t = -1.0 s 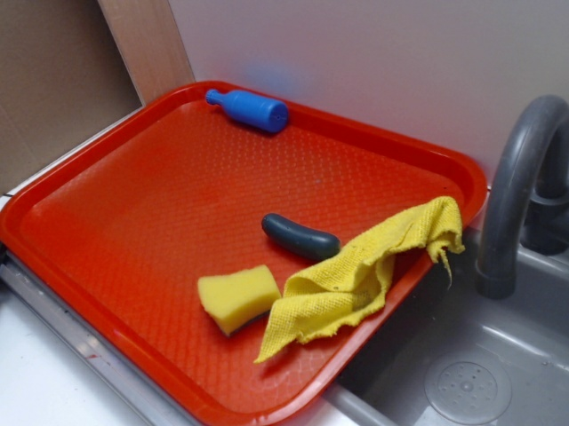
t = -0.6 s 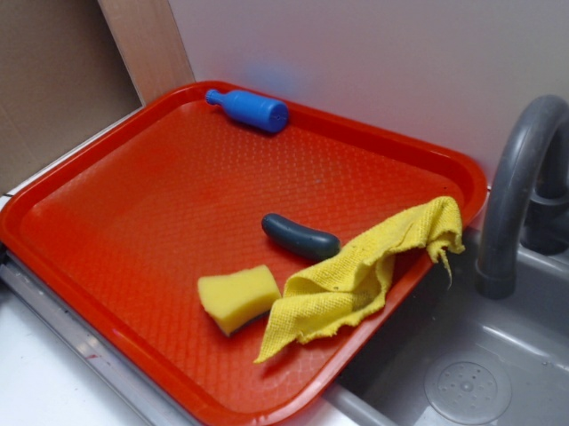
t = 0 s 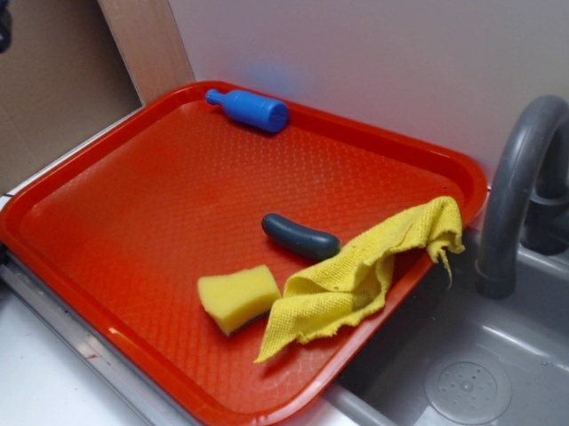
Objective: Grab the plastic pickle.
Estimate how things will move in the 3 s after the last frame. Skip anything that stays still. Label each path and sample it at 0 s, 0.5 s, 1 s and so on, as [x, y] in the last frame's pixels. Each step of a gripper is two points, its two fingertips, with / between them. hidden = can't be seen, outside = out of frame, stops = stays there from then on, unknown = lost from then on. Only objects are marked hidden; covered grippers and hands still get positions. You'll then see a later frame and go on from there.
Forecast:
dark green plastic pickle: [300, 238] [300, 238] [300, 238] [305, 235] [311, 229] [293, 232] [244, 135]
robot's right gripper: outside/[9, 35] [147, 57]/[114, 109] [263, 143]/[218, 190] [324, 210]/[279, 253] [333, 230]/[292, 267] [317, 231]/[289, 261] [243, 130]/[229, 157]

